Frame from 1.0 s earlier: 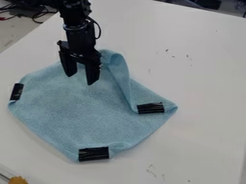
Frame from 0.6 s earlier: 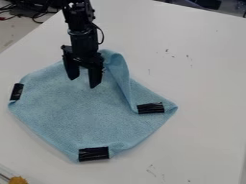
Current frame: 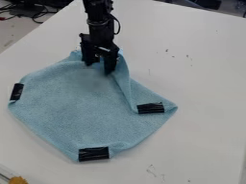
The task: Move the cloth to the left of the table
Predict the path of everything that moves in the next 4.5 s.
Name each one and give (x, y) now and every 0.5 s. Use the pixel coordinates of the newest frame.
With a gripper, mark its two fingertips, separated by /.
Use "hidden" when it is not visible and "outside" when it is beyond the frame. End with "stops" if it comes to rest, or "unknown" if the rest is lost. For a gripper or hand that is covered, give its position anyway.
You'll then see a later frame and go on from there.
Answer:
light blue cloth with black tape: (88, 104) (88, 104) (89, 104) (88, 104) (88, 104) (96, 97) (102, 91) (106, 88) (110, 85) (124, 70)
black robot gripper: (89, 65)/(109, 73) (97, 53)/(114, 63) (101, 50)/(119, 61) (107, 58)/(115, 64) (105, 56)/(120, 65) (115, 48)/(128, 58) (121, 43)/(134, 54) (123, 41)/(136, 53) (126, 25)/(140, 39) (131, 8)/(148, 20)

